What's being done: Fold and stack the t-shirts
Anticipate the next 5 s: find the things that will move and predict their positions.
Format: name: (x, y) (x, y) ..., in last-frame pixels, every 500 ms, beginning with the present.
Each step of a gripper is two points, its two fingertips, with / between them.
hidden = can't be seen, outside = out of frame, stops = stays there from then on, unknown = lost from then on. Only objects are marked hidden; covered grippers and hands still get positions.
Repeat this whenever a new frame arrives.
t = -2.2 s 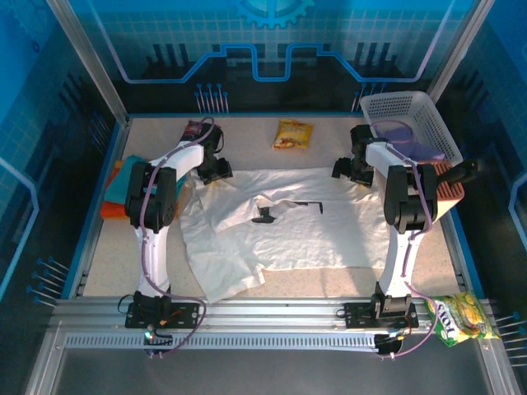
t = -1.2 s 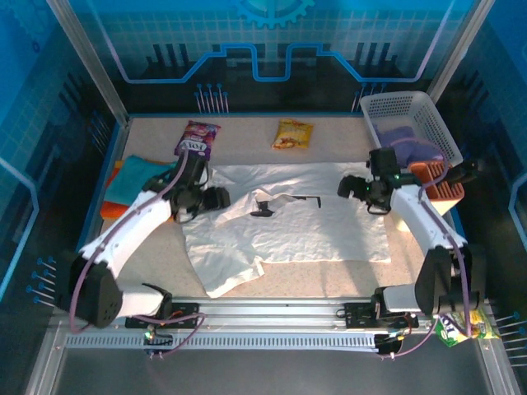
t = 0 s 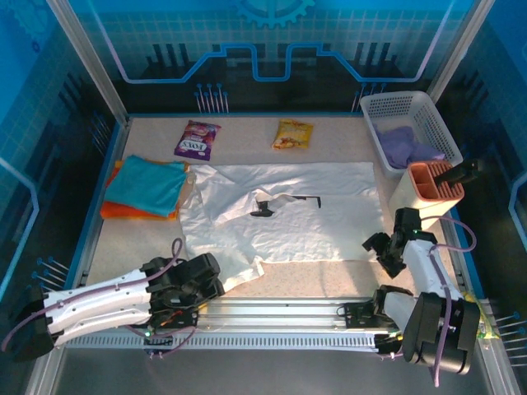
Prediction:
white t-shirt: (276, 220) (276, 220) (277, 220) (279, 221) (281, 215) (282, 210) (282, 205) (282, 201) stops
cream and orange knife holder: (426, 195) (426, 195) (426, 195) (426, 195) (425, 193) (426, 191) (427, 189) (428, 187) stops
robot's left gripper: (205, 302)/(219, 295) (210, 297)/(221, 291) (207, 293)/(220, 287) (212, 281)/(213, 281) (216, 247)/(216, 247) (207, 209)/(207, 209) (206, 205)/(206, 204) (204, 197)/(204, 197) (208, 187)/(208, 187) (207, 185)/(207, 185) (207, 181)/(212, 178)
robot's right gripper: (368, 249)/(383, 267) (372, 255)/(383, 267) (373, 257)/(383, 268) (379, 263)/(380, 263) (374, 239)/(374, 239) (376, 221)/(376, 221) (375, 226)/(375, 226) (379, 218)/(379, 218) (377, 214)/(377, 214) (375, 209)/(375, 209) (368, 193)/(380, 206)

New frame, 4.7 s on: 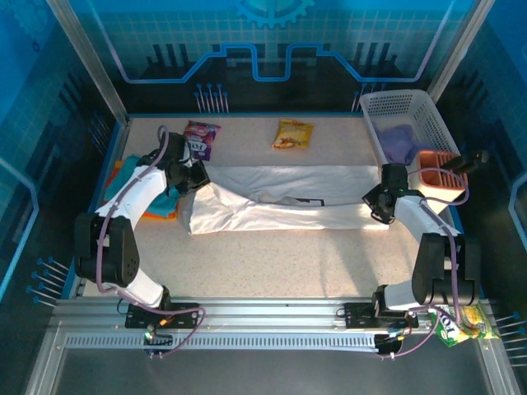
robot's left gripper: (207, 183)/(207, 183) (201, 178)/(216, 169) (221, 209)/(235, 200) (233, 211)/(243, 202) (234, 209)/(240, 203) (242, 188)/(244, 187) (243, 173)/(254, 166) (223, 194)/(237, 187) (223, 200)/(237, 195) (228, 194)/(242, 190) (242, 184)/(254, 181)
robot's right gripper: (375, 205)/(375, 205) (363, 182)/(380, 200) (342, 188)/(367, 203) (342, 199)/(368, 212) (342, 199)/(368, 212) (344, 198)/(369, 212) (342, 199)/(367, 211) (329, 175)/(352, 182) (328, 180)/(350, 185) (321, 189)/(342, 193) (295, 218)/(316, 221)

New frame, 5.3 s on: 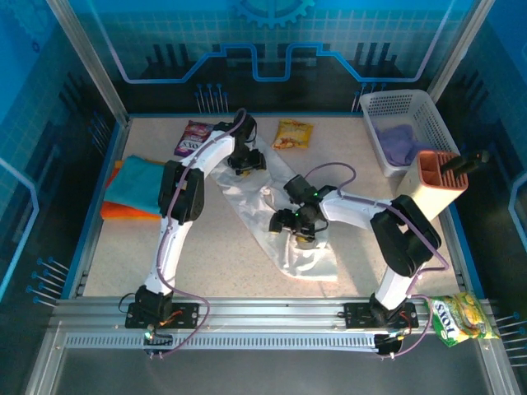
white t-shirt: (277, 208) (270, 210) (264, 211) (258, 212) (257, 208) (256, 205) (256, 205) (256, 205) (256, 205) (258, 207) (260, 212)
yellow snack bag: (293, 134) (296, 134) (298, 133) (301, 132) (306, 131) stops
robot's left gripper: (249, 174)/(261, 171) (252, 163)/(265, 161) (243, 144)/(257, 141) (241, 175)/(254, 171) (243, 161)/(255, 156) (242, 155)/(254, 149) (227, 208)/(241, 202) (215, 272)/(230, 266) (217, 282)/(232, 275) (221, 282)/(228, 279) (230, 287)/(231, 287)
robot's right gripper: (275, 232)/(296, 239) (235, 243)/(257, 254) (253, 200)/(280, 206) (260, 209)/(284, 210) (256, 200)/(279, 203) (258, 190)/(283, 191) (285, 227)/(306, 226) (288, 256)/(302, 255) (290, 257)/(299, 256) (286, 259)/(286, 259) (305, 283)/(305, 283)

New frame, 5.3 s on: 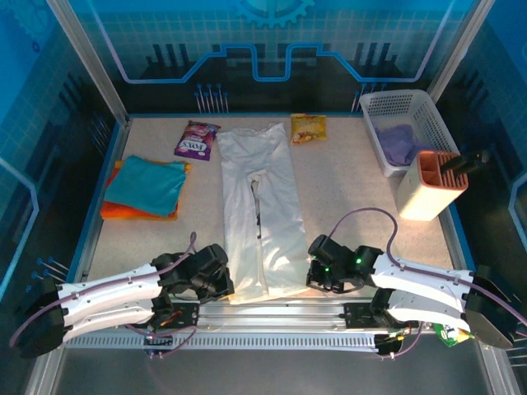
white t-shirt: (262, 214) (261, 204) (260, 192) (259, 184) (259, 181) stops
robot's left gripper: (231, 293)/(232, 293) (235, 274)/(235, 274) (230, 234)/(230, 234) (234, 204)/(235, 204) (233, 192)/(233, 191) (230, 190)/(231, 190) (221, 191)/(233, 180) (237, 199)/(249, 190) (235, 213)/(247, 204) (222, 219)/(234, 212) (222, 237)/(232, 231)
robot's right gripper: (311, 284)/(311, 284) (306, 259)/(306, 259) (302, 221)/(302, 221) (293, 194)/(293, 194) (288, 181)/(288, 181) (287, 174)/(288, 174) (279, 170)/(297, 179) (278, 187)/(296, 195) (278, 211)/(294, 218) (291, 210)/(307, 214) (294, 219)/(307, 222)

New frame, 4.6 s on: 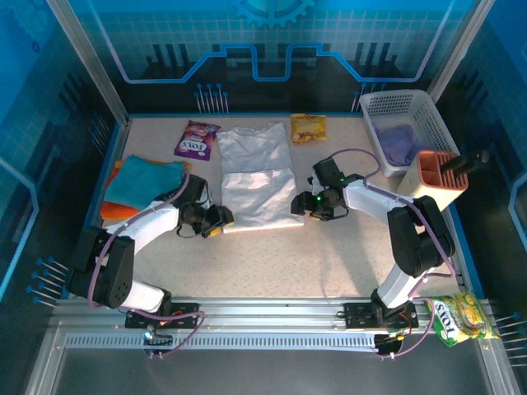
white t-shirt: (259, 179) (259, 179) (259, 179) (259, 188) (258, 196) (259, 210) (262, 217) (260, 207) (259, 203) (259, 203) (259, 199)
robot's left gripper: (220, 229)/(232, 222) (222, 237)/(232, 231) (225, 234)/(233, 229) (231, 226)/(232, 226) (233, 233)/(233, 233) (228, 273)/(229, 272) (239, 262)/(239, 262) (230, 232)/(231, 232) (224, 216)/(224, 216) (222, 199)/(222, 198) (221, 184)/(222, 184)
robot's right gripper: (294, 212)/(310, 216) (293, 219)/(306, 221) (291, 219)/(301, 221) (293, 220)/(295, 220) (300, 227)/(300, 227) (309, 258)/(309, 258) (316, 250)/(316, 250) (312, 215)/(312, 215) (303, 197)/(303, 197) (297, 181)/(297, 181) (291, 168)/(291, 168)

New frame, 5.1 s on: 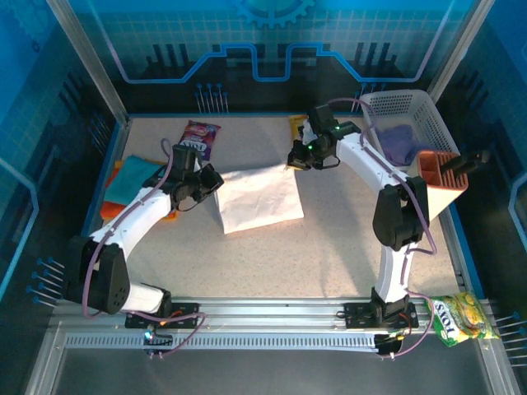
white t-shirt: (259, 198) (259, 197) (259, 197) (258, 198) (258, 198) (260, 198) (260, 198) (260, 198) (270, 196) (262, 196) (249, 196)
robot's left gripper: (221, 183)/(221, 182) (211, 179)/(223, 168) (247, 188)/(260, 178) (252, 220)/(263, 210) (218, 225)/(231, 214) (211, 213)/(229, 204) (218, 210)/(234, 204) (226, 209)/(238, 203) (238, 208)/(248, 203) (239, 205)/(241, 205) (202, 187)/(204, 187)
robot's right gripper: (289, 166)/(289, 166) (278, 151)/(295, 158) (274, 174)/(290, 184) (271, 200)/(286, 212) (274, 202)/(288, 212) (278, 192)/(293, 201) (289, 196)/(304, 207) (291, 195)/(305, 206) (293, 197)/(307, 209) stops

